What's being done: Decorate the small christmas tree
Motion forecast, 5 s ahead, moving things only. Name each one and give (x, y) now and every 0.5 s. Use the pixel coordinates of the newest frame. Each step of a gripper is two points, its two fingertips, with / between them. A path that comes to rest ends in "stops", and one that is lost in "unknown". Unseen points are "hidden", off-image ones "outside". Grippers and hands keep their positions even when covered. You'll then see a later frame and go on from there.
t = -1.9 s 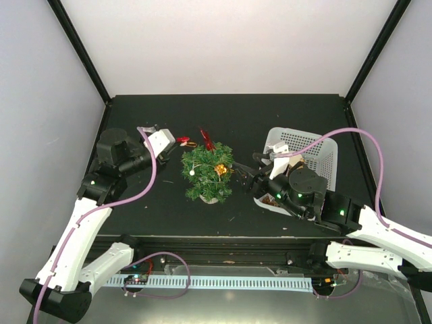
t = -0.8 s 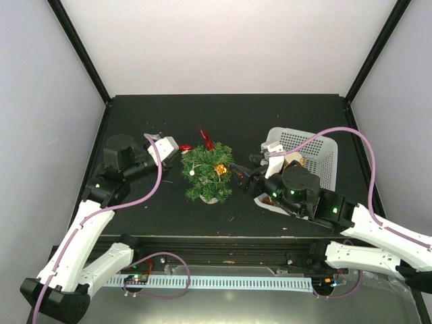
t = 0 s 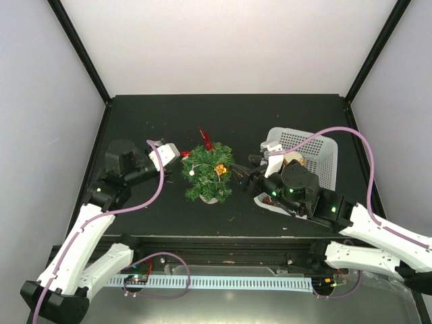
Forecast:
red and white Santa ornament: (185, 155) (184, 164) stops
small gold bell ornament: (302, 162) (302, 162) hidden hidden hidden hidden hidden hidden (261, 145) (233, 158) (215, 188)
robot's left gripper: (182, 154)/(183, 155) (179, 151)/(185, 160) (166, 150)/(178, 166) (158, 152)/(171, 164) (160, 159)/(172, 171) (161, 162)/(173, 174) (161, 162)/(173, 174) (161, 162)/(173, 175) (160, 162)/(172, 174) stops
robot's right gripper: (230, 166)/(248, 157) (230, 165)/(248, 157) (265, 155)/(285, 157) (279, 173)/(296, 181) (293, 159)/(307, 169) (296, 163)/(302, 167) (300, 164)/(301, 165) (300, 158)/(301, 159) (261, 148)/(262, 148) (231, 165)/(232, 165) (217, 196)/(218, 195)

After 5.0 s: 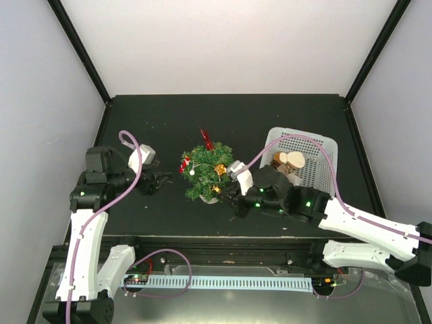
small gold bell ornament: (216, 189) (207, 180) (209, 178) (207, 169) (208, 164) (209, 163) (207, 164) (203, 160) (205, 161) (207, 163) (209, 165)
robot's right gripper: (218, 195)/(219, 194) (209, 184)/(211, 183) (211, 183)/(212, 182) (208, 175)/(209, 174) (210, 169)/(211, 168) (210, 168)/(212, 167) (209, 169)/(210, 168) (205, 165)/(206, 164) (206, 166)/(208, 165) (209, 169)/(211, 168) (213, 170)/(214, 169)

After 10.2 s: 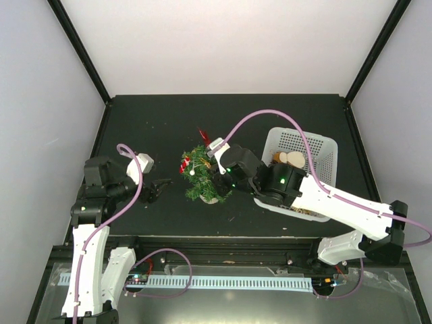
small gold bell ornament: (207, 165) (208, 170) (210, 170) (215, 168) (226, 159) (235, 151) (231, 155) (231, 157) (232, 158) (231, 158) (228, 158)
robot's right gripper: (209, 170)/(210, 169) (210, 176)/(211, 175) (212, 176)/(213, 175) (216, 172)/(217, 171) (228, 168)/(229, 167) (237, 152)/(238, 152) (231, 160)/(232, 159) (230, 163)/(231, 162) (233, 163)/(234, 162) (232, 164)/(233, 164) (229, 162)/(230, 161)

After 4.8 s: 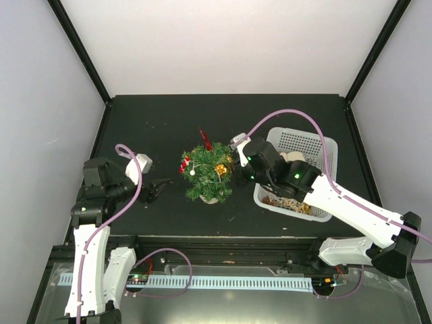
small gold bell ornament: (229, 159) (226, 155) (227, 156) (229, 157) (230, 160) (232, 180) (247, 196) hidden hidden hidden hidden
robot's right gripper: (230, 164)/(231, 164) (227, 161)/(229, 160) (228, 161)/(229, 160) (230, 162)/(231, 161) (232, 162)/(233, 161) (232, 181)/(234, 180) (255, 206)/(256, 205) (249, 198)/(251, 197) (234, 193)/(235, 192) stops

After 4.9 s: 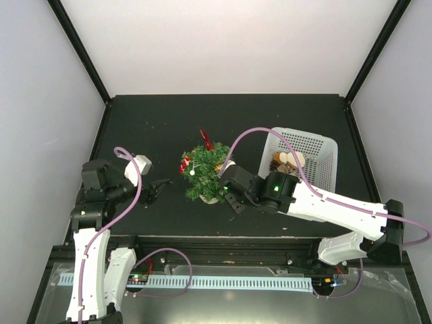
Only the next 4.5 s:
robot's right gripper: (231, 192)/(232, 190) (232, 195)/(234, 194) (235, 198)/(236, 197) (234, 201)/(236, 200) (234, 202)/(236, 201) (236, 201)/(237, 200) (233, 201)/(235, 200) (233, 203)/(234, 202) (229, 202)/(231, 201) (221, 202)/(223, 200)

